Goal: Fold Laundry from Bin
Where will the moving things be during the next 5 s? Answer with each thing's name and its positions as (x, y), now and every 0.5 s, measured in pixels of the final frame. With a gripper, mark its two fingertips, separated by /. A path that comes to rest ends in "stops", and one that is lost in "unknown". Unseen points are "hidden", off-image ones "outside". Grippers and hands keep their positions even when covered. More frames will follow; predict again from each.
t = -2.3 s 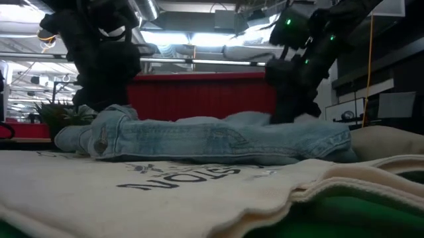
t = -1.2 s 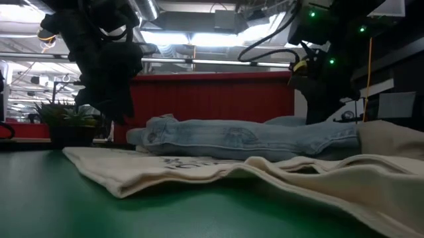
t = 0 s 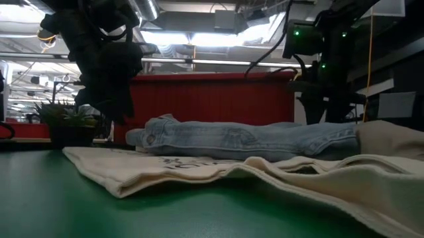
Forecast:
folded light blue jeans: (244, 140) (242, 140) (241, 140) (228, 140) (226, 140) (213, 139) (202, 138) (202, 137) (204, 136) (209, 137) (208, 138)
cream canvas tote bag: (272, 177) (274, 177) (276, 177) (260, 179) (256, 180) (250, 174) (245, 169) (243, 171) (242, 175) (242, 185) (242, 185)
folded khaki garment: (391, 141) (390, 141) (389, 141) (380, 143) (378, 143) hidden hidden hidden hidden (374, 141) (374, 141)
left gripper: (123, 125)/(132, 117) (123, 125)/(132, 117) (123, 125)/(132, 117) (121, 125)/(131, 117) (121, 125)/(131, 117) (123, 116)/(132, 106) (128, 102)/(136, 89) (131, 91)/(138, 76) (130, 86)/(137, 69) stops
right gripper: (311, 131)/(333, 132) (308, 139)/(329, 140) (305, 147)/(325, 147) (297, 145)/(315, 145) (297, 145)/(314, 145) (285, 134)/(300, 135) (275, 124)/(288, 127) (275, 118)/(284, 121) (274, 114)/(280, 116) (272, 120)/(278, 123) (303, 126)/(310, 128)

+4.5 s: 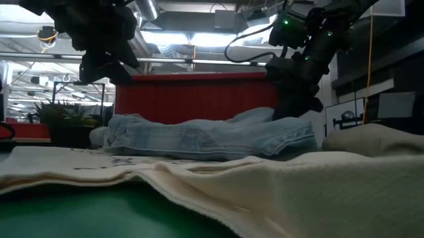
folded light blue jeans: (209, 137) (208, 138) (207, 139) (207, 139) (207, 139) (207, 139) (207, 139) (206, 139) (203, 140) stops
folded khaki garment: (374, 141) (374, 141) (374, 141) (377, 143) (384, 142) (387, 142) (380, 140) (374, 137) (372, 136) (371, 135) (369, 133)
left gripper: (131, 84)/(138, 67) (131, 84)/(139, 68) (132, 84)/(140, 69) (134, 83)/(142, 68) (140, 79)/(147, 62) (145, 75)/(152, 57) (176, 62)/(183, 40) (233, 60)/(243, 35) (267, 99)/(283, 81) (301, 138)/(323, 127) (305, 136)/(323, 124)
right gripper: (272, 120)/(278, 123) (303, 126)/(310, 128) (334, 132)/(341, 133) (337, 142)/(345, 142) (340, 148)/(350, 148) (344, 149)/(354, 149) (339, 140)/(344, 140) (327, 131)/(331, 130) (327, 130)/(331, 129) (327, 130)/(331, 128) (312, 122)/(318, 123)

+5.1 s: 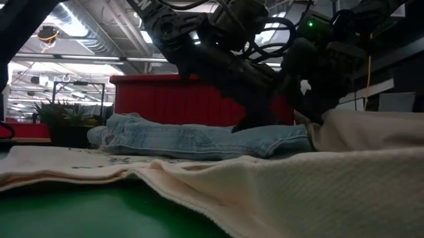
folded khaki garment: (368, 133) (369, 133) (369, 134) (369, 134) (369, 134) (369, 134) (370, 128) (373, 109) (368, 79) (315, 83) (246, 92)
left gripper: (306, 136)/(323, 124) (309, 135)/(321, 126) (312, 133)/(319, 129) (314, 133)/(318, 130) (314, 133)/(318, 130) (315, 133)/(319, 130) (321, 122)/(325, 120) (344, 87)/(347, 84) (313, 34)/(316, 30) (229, 20)/(233, 17) (200, 51)/(205, 49)
right gripper: (309, 121)/(315, 122) (333, 121)/(340, 121) (357, 120)/(365, 121) (372, 124)/(382, 124) (373, 134)/(386, 134) (374, 144)/(391, 144) (370, 136)/(376, 136) (361, 93)/(368, 93) (364, 59)/(371, 59) (335, 56)/(341, 56) (293, 74)/(300, 75)

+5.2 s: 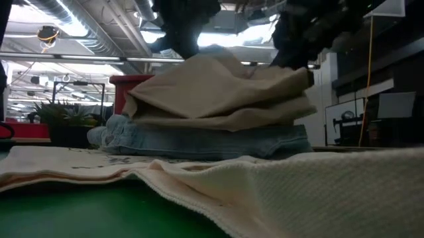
folded khaki garment: (219, 96) (220, 104) (221, 107) (221, 108) (221, 108) (221, 108) (222, 108) (222, 108) (222, 108) (221, 110) (221, 120)
left gripper: (189, 63)/(194, 61) (179, 90)/(185, 89) (174, 98)/(184, 96) (170, 100)/(184, 99) (178, 85)/(191, 90) (198, 87)/(211, 86) (196, 106)/(209, 105) (196, 93)/(208, 94) (194, 76)/(206, 79) (178, 70)/(191, 75) (151, 100)/(167, 103)
right gripper: (277, 81)/(284, 82) (272, 95)/(279, 96) (271, 97)/(281, 99) (270, 96)/(285, 99) (271, 90)/(287, 94) (267, 98)/(282, 102) (264, 114)/(279, 117) (267, 106)/(281, 109) (268, 94)/(283, 98) (272, 93)/(288, 97) (277, 115)/(293, 117)

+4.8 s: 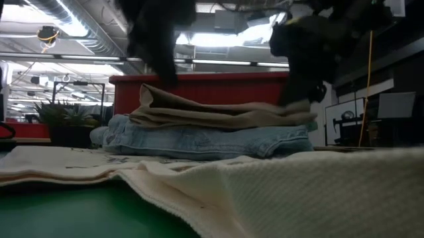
folded khaki garment: (221, 113) (221, 130) (221, 121) stops
left gripper: (161, 81)/(174, 87) (135, 130)/(155, 128) (158, 85)/(176, 93) (162, 102)/(179, 110) (158, 108)/(173, 114) (177, 91)/(193, 97) (177, 114)/(192, 116) (174, 88)/(189, 89) (172, 46)/(187, 48) (171, 29)/(186, 31) (172, 29)/(187, 32)
right gripper: (278, 105)/(293, 108) (275, 129)/(291, 131) (278, 100)/(293, 93) (268, 110)/(285, 110) (272, 112)/(288, 114) (263, 100)/(279, 98) (259, 117)/(274, 118) (249, 85)/(263, 86) (238, 37)/(251, 40) (234, 31)/(245, 34) (234, 51)/(242, 55)

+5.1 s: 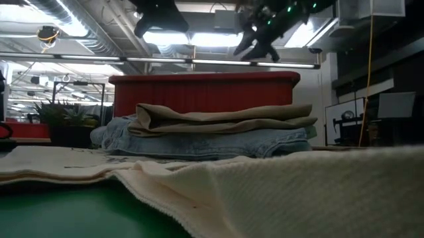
dark garment: hidden hidden hidden hidden hidden hidden hidden hidden (260, 50) (268, 41) (270, 40)
left gripper: (172, 29)/(187, 32) (174, 28)/(188, 29) (174, 28)/(188, 29) (174, 28)/(188, 29) (174, 28)/(188, 29) (174, 28)/(188, 29) (174, 28)/(188, 29) (174, 28)/(188, 29) (174, 28)/(188, 29) outside (238, 32)/(242, 20)
right gripper: (234, 55)/(241, 59) (215, 76)/(230, 79) (219, 91)/(232, 94) (219, 101)/(231, 103) (221, 105)/(229, 107) (225, 103)/(229, 104) outside outside outside outside outside

